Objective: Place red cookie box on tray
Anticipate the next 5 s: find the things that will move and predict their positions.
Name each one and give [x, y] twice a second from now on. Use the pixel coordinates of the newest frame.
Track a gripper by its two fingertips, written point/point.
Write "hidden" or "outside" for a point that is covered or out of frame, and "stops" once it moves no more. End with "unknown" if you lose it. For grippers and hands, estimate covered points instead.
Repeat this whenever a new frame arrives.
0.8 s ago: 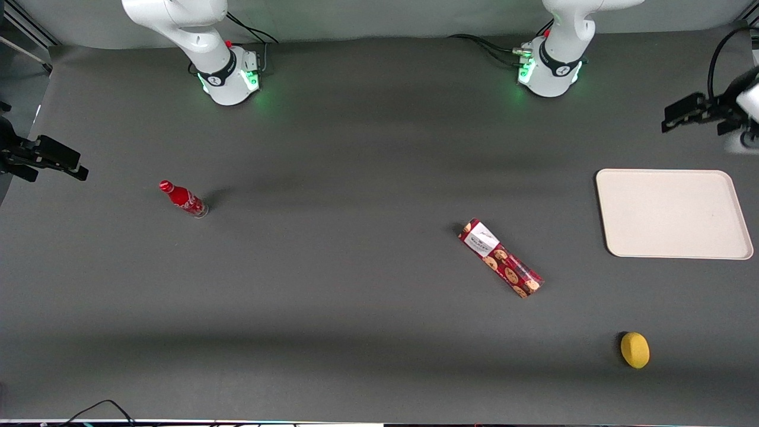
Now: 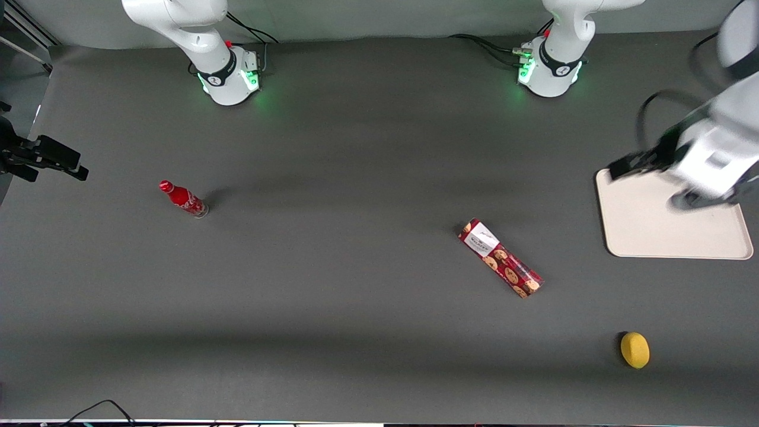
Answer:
red cookie box: [500, 259] [500, 259] [500, 259] [503, 257] [544, 239] [655, 208] [721, 198] [728, 205] [736, 212] stops
right gripper: [612, 178]/[610, 166] [572, 219]/[576, 206] [533, 261]/[542, 246] [512, 284]/[526, 269] [556, 272]/[573, 255] [666, 242]/[687, 228] [727, 228]/[751, 217] [730, 229]/[753, 220] [733, 231]/[756, 223] outside outside

